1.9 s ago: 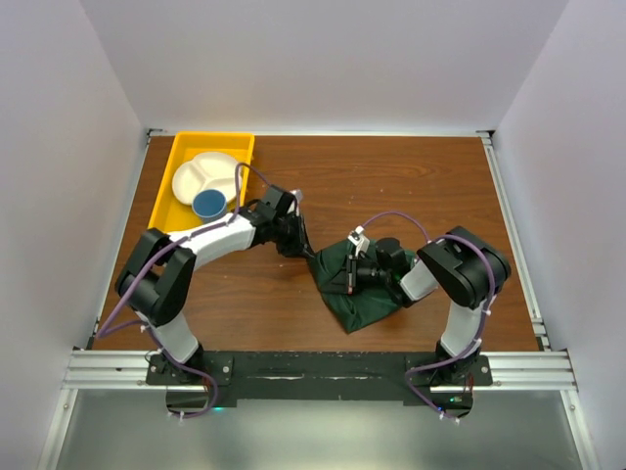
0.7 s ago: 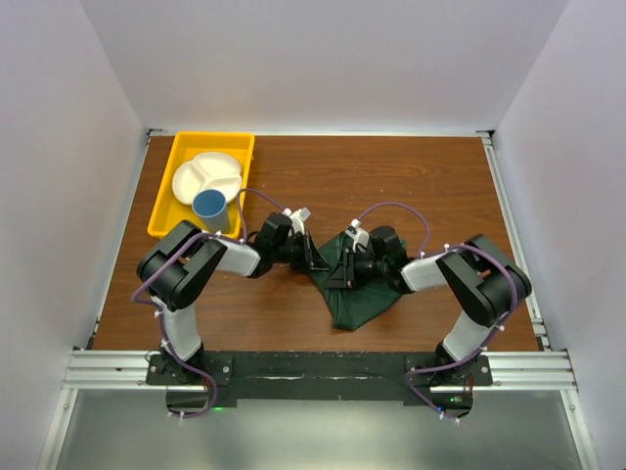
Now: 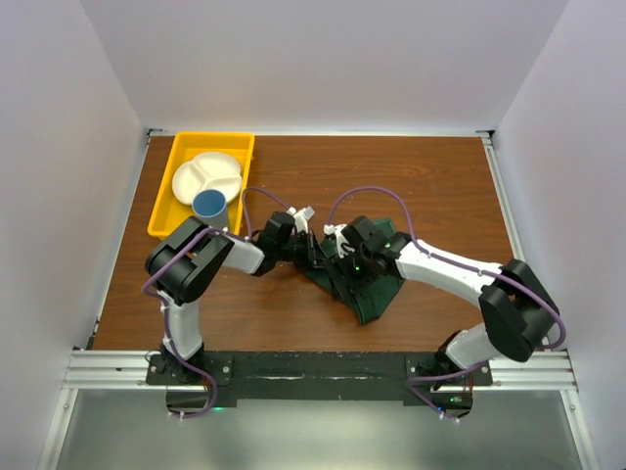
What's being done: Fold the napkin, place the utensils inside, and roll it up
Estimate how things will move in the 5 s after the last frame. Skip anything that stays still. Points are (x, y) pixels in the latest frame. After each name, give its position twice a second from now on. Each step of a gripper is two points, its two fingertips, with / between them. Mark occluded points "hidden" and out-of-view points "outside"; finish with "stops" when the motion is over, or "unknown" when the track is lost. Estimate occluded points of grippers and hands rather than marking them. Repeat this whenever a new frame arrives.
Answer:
dark green cloth napkin: (360, 269) (357, 265) (351, 258) (350, 258) (350, 257) (350, 254) (346, 252) stops
robot's left gripper: (332, 267)/(332, 267) (326, 262)/(326, 262) (321, 254)/(321, 254) (321, 253)/(321, 253) (321, 253)/(321, 253) (320, 253)/(320, 253) (319, 252)/(319, 252) (316, 247)/(316, 247) (300, 230)/(303, 229) (318, 253)/(318, 253) (318, 253)/(318, 253)
robot's right gripper: (335, 297)/(352, 287) (344, 294)/(359, 278) (342, 308)/(354, 289) (337, 313)/(353, 289) (342, 309)/(358, 285) (347, 301)/(354, 291) (354, 288)/(354, 287) (344, 283)/(345, 283) (339, 285)/(339, 285) stops

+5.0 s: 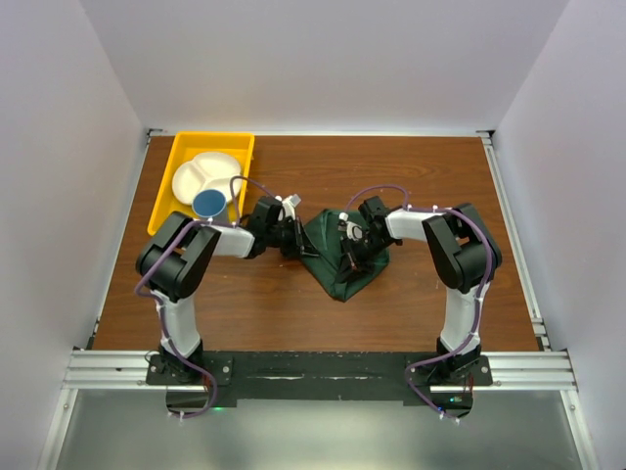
dark green cloth napkin: (341, 251) (348, 248) (347, 248) (347, 246) (344, 249) (329, 254) (330, 256) (331, 257) stops
robot's left gripper: (318, 254)/(318, 254) (320, 251)/(320, 251) (321, 251)/(321, 251) (320, 251)/(320, 251) (316, 247)/(316, 247) (289, 227)/(304, 223) (280, 268)/(294, 257) (289, 257)/(298, 247) (296, 252)/(296, 252) stops
robot's right gripper: (336, 285)/(337, 285) (336, 262)/(348, 261) (320, 283)/(339, 262) (317, 276)/(334, 257) (319, 263)/(321, 262) (308, 271)/(309, 271) (308, 273)/(309, 273) (308, 273)/(309, 273) (311, 272)/(315, 271) (313, 271)/(338, 256) (302, 280)/(325, 262)

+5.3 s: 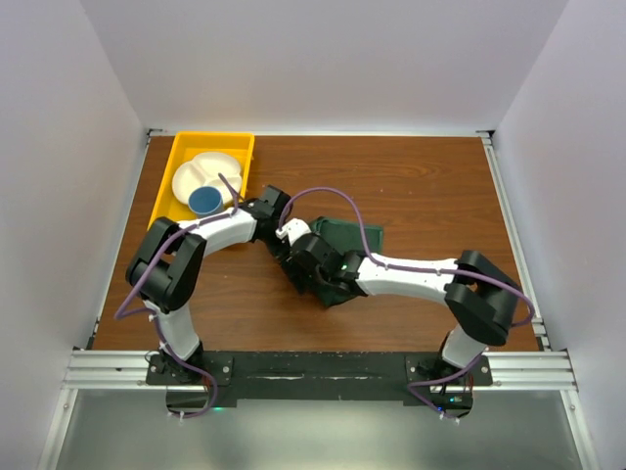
dark green cloth napkin: (336, 256) (337, 256) (339, 257) (341, 258) (343, 260) (347, 260) (347, 260) (349, 253) stops
robot's left gripper: (298, 255)/(298, 255) (298, 259)/(298, 259) (300, 260)/(300, 260) (292, 243)/(305, 238) (295, 249)/(308, 244) (313, 252)/(314, 251) (319, 253)/(319, 253) stops
robot's right gripper: (296, 277)/(315, 262) (301, 280)/(311, 271) (307, 275)/(308, 274) (313, 274)/(314, 274) (316, 276)/(316, 276) (320, 277)/(320, 277) (321, 276)/(321, 276) (328, 267)/(337, 269) (348, 273)/(368, 269) (348, 289)/(365, 285) (356, 287)/(358, 287)

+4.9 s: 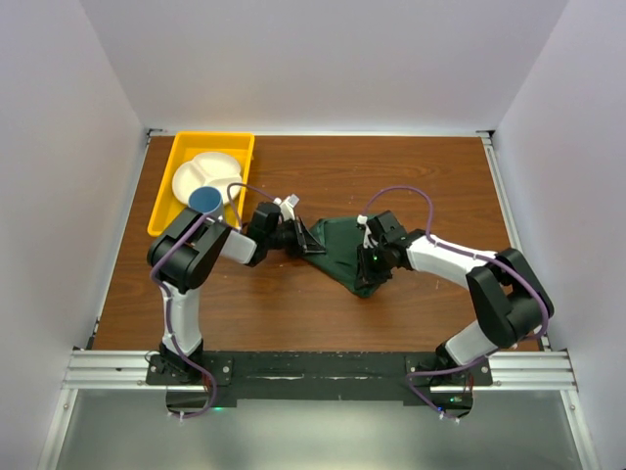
dark green cloth napkin: (350, 253) (350, 256) (348, 258) (339, 258) (338, 259) (339, 259) (340, 259) (342, 257) (342, 257) (342, 257) (338, 259)
robot's left gripper: (323, 251)/(323, 251) (323, 251)/(323, 251) (322, 251)/(322, 251) (309, 243)/(315, 241) (296, 242)/(298, 241) (312, 249)/(312, 249) (315, 254)/(315, 254) stops
robot's right gripper: (357, 287)/(358, 287) (337, 274)/(357, 264) (324, 279)/(338, 268) (318, 274)/(318, 274) (317, 274)/(317, 274) (319, 276)/(319, 276) (319, 276)/(319, 276) (332, 268)/(344, 267) (352, 292)/(356, 291) (327, 273)/(346, 262) (315, 281)/(330, 267)

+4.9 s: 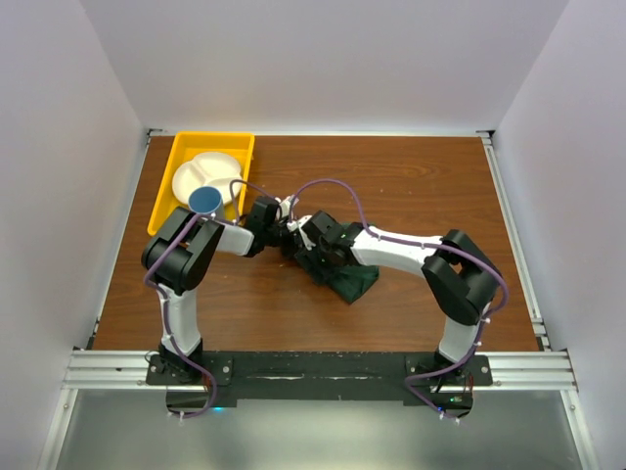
dark green cloth napkin: (340, 259) (332, 258) (326, 257) (329, 263) (332, 266) (332, 263) (331, 261) (328, 260) (324, 258) (320, 259) (322, 263)
robot's left gripper: (318, 255)/(318, 255) (314, 253)/(314, 253) (293, 226)/(299, 224) (303, 246)/(304, 246) (309, 256)/(309, 256) (311, 255)/(311, 255) (311, 255)/(311, 255) (312, 253)/(312, 253) (310, 254)/(310, 254) (297, 241)/(299, 241) (291, 222)/(293, 221)
robot's right gripper: (315, 281)/(331, 267) (317, 273)/(319, 270) (306, 272)/(308, 272) (312, 279)/(313, 280) (314, 278)/(315, 278) (326, 273)/(338, 271) (342, 291)/(350, 287) (316, 276)/(331, 261) (310, 279)/(319, 266) (309, 268)/(309, 268) (313, 279)/(313, 280)

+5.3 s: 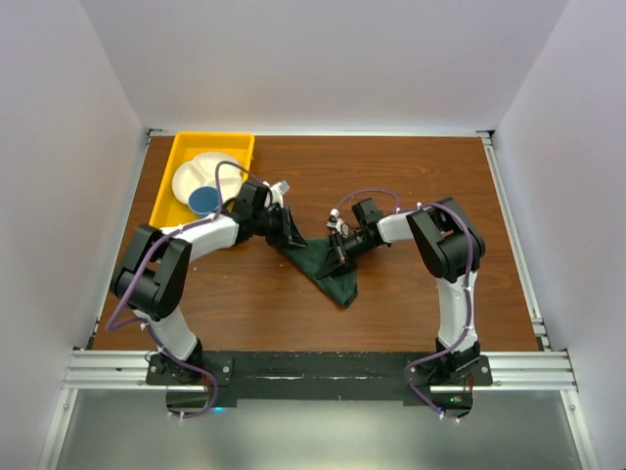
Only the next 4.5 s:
robot's left gripper: (304, 244)/(305, 244) (303, 250)/(303, 250) (298, 250)/(298, 250) (298, 250)/(298, 250) (297, 249)/(297, 249) (297, 250)/(297, 250) (295, 246)/(295, 246) (288, 207)/(290, 206) (306, 238)/(308, 238) (303, 248)/(304, 248)
robot's right gripper: (319, 279)/(319, 279) (321, 277)/(321, 277) (329, 270)/(339, 270) (349, 286)/(357, 284) (317, 271)/(332, 255) (307, 278)/(319, 260) (315, 274)/(317, 272) (308, 277)/(310, 276) (316, 277)/(317, 277) (318, 274)/(323, 276)

